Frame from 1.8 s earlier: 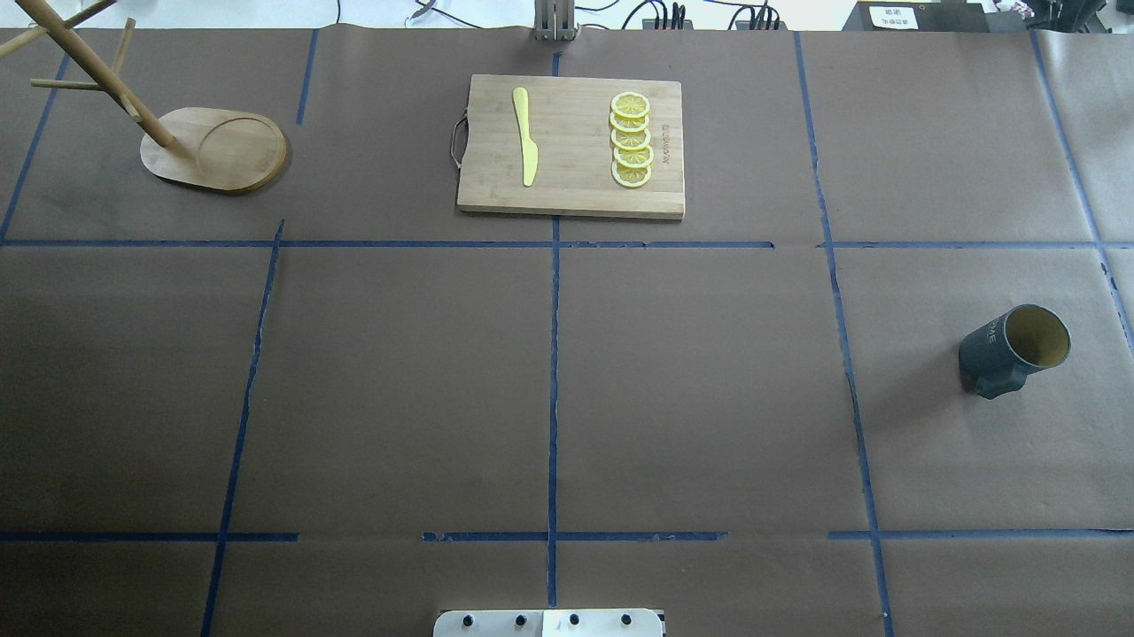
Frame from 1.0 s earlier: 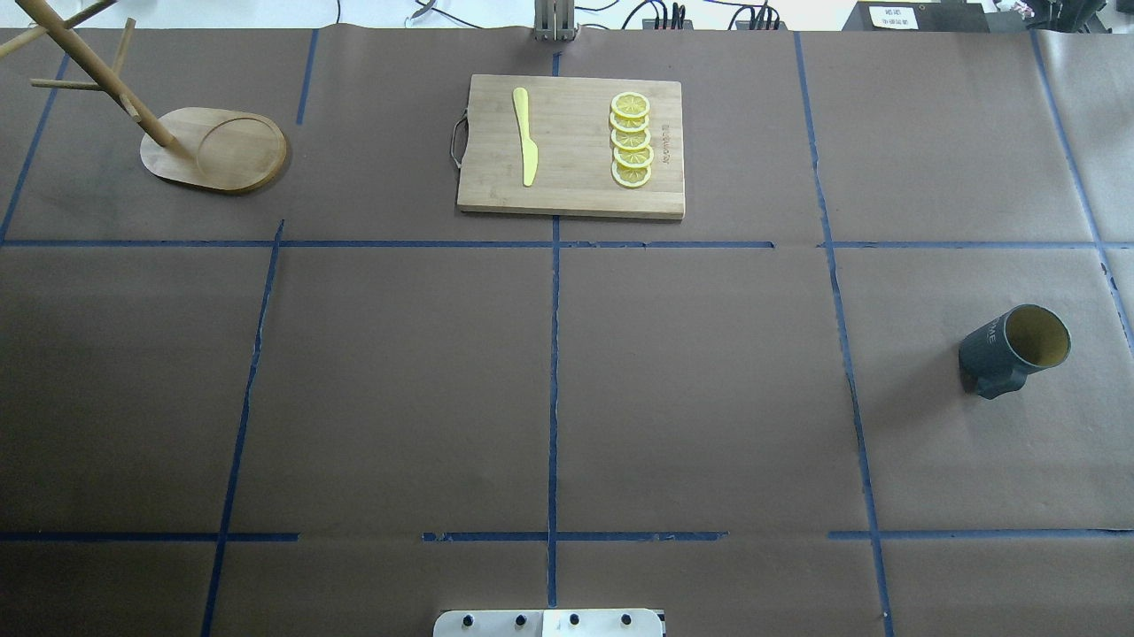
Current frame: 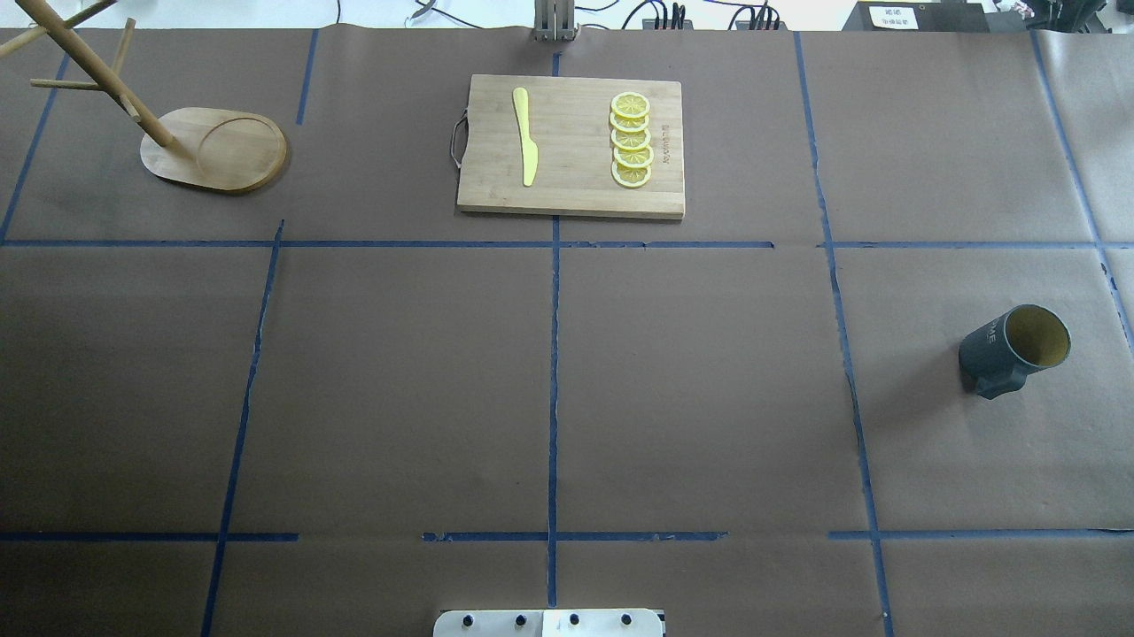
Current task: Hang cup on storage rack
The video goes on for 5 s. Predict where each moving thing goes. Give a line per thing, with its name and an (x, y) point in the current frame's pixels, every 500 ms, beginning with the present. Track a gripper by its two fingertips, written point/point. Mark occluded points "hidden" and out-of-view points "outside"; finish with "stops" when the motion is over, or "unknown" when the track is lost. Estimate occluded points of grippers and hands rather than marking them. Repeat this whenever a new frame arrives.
dark teal mug: (1014, 349) (1014, 349) (1013, 349) (1001, 351) (938, 346) (789, 331) (641, 315) (579, 319) (555, 322) stops
robot's left gripper: outside outside outside outside outside outside outside outside outside outside (127, 236)/(174, 271)
robot's right gripper: outside (1070, 315)/(1126, 314) (1041, 340)/(1095, 336) (1035, 348)/(1068, 345) (1007, 330)/(1009, 330) (866, 294)/(869, 294) (674, 311)/(678, 311) (592, 323)/(595, 323) (583, 334)/(593, 338) (576, 315)/(611, 329) (681, 250)/(748, 285)

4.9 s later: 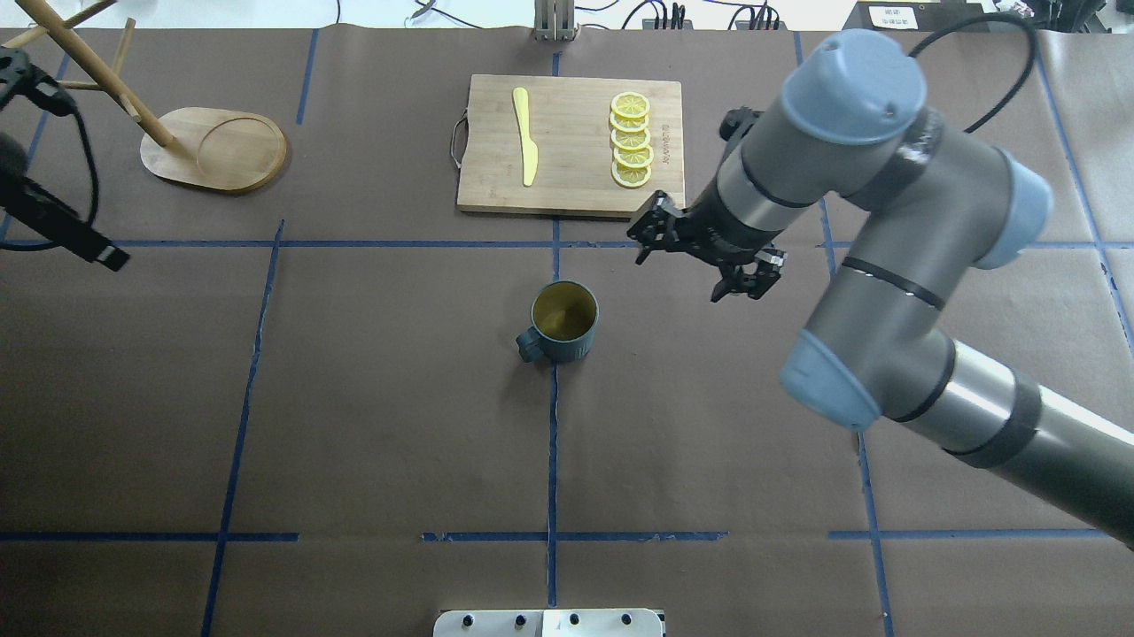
dark teal mug: (562, 322) (562, 322) (562, 322) (562, 322) (562, 322) (562, 322) (562, 320) (548, 274) (483, 176) (395, 99) (294, 55)
robot's left gripper: (71, 230)/(118, 265) (302, 277)/(351, 313) (446, 296)/(483, 340) (493, 320)/(526, 368) (510, 330)/(542, 376) (515, 329)/(546, 370) (526, 353)/(538, 368) (529, 319)/(538, 330) (475, 225)/(486, 230) (404, 148)/(411, 142) (308, 90)/(306, 76)
robot's right gripper: (642, 261)/(707, 293) (783, 220)/(851, 254) (878, 205)/(948, 233) (886, 207)/(956, 234) stops

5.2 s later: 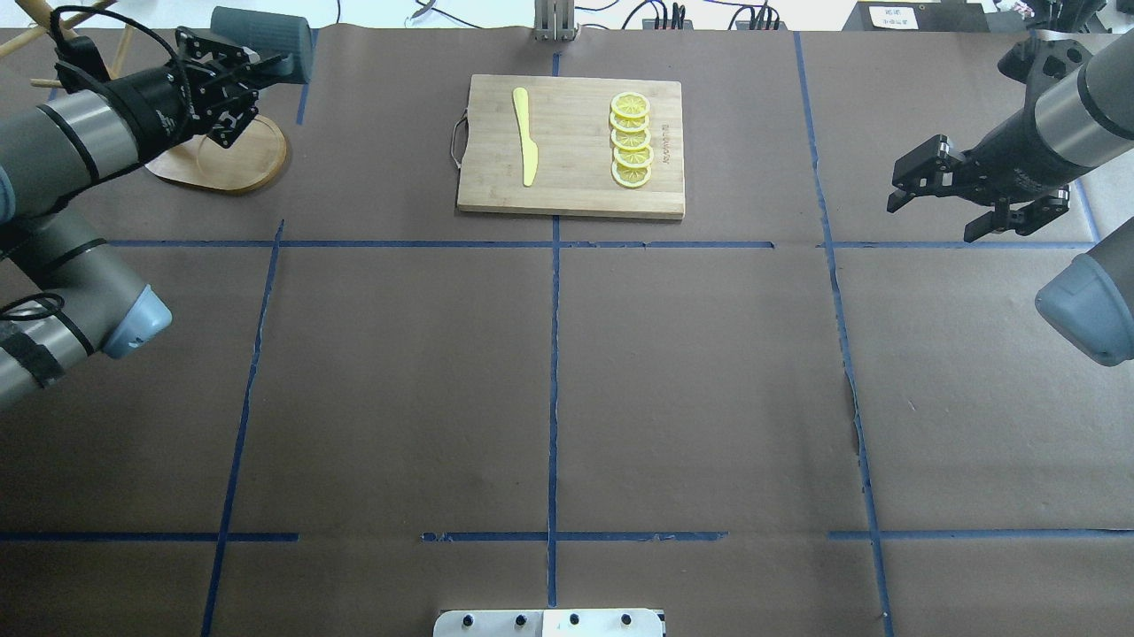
dark teal mug: (262, 44) (218, 18) (186, 3) (164, 8) (138, 18) (122, 25) stops
robot's left gripper: (280, 74)/(277, 58) (226, 20)/(218, 2) outside outside (140, 9)/outside (125, 16)/outside (124, 50)/outside (47, 88)/(22, 15) outside/(7, 76) outside outside
robot's right gripper: (892, 207)/(963, 233) (891, 206)/(963, 232) (890, 204)/(961, 231) (887, 204)/(959, 231) (883, 211)/(954, 237) (877, 217)/(949, 242) (873, 219)/(945, 244) (873, 219)/(945, 244) (880, 217)/(952, 241) (936, 213)/(1009, 231) (1048, 217)/(1123, 225)

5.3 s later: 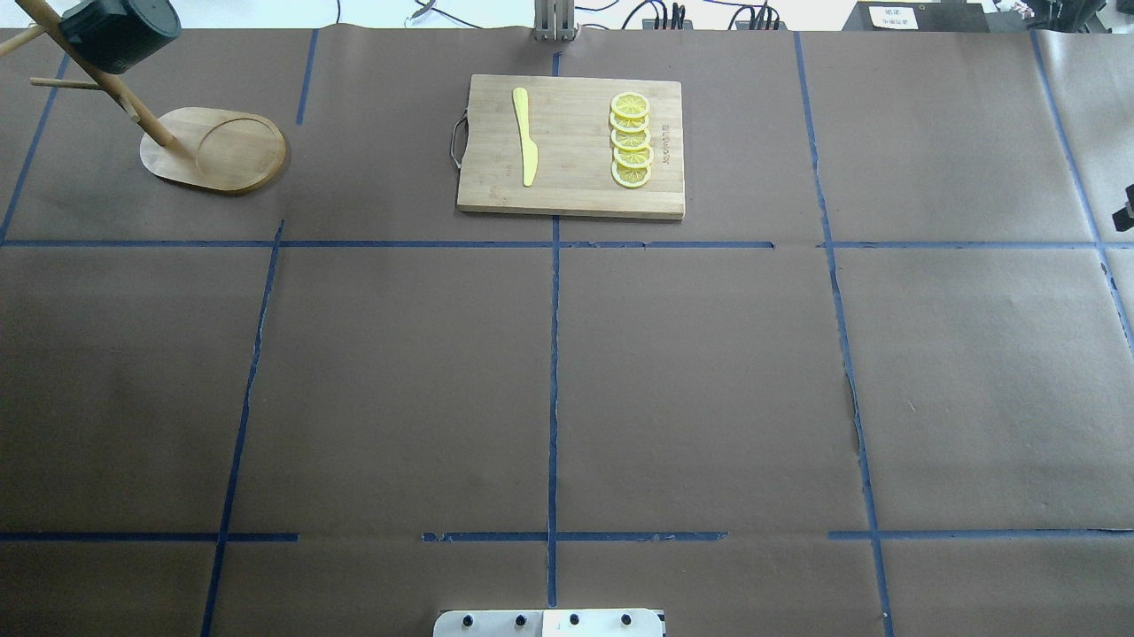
robot's right gripper: (1128, 225)/outside outside outside outside outside stops

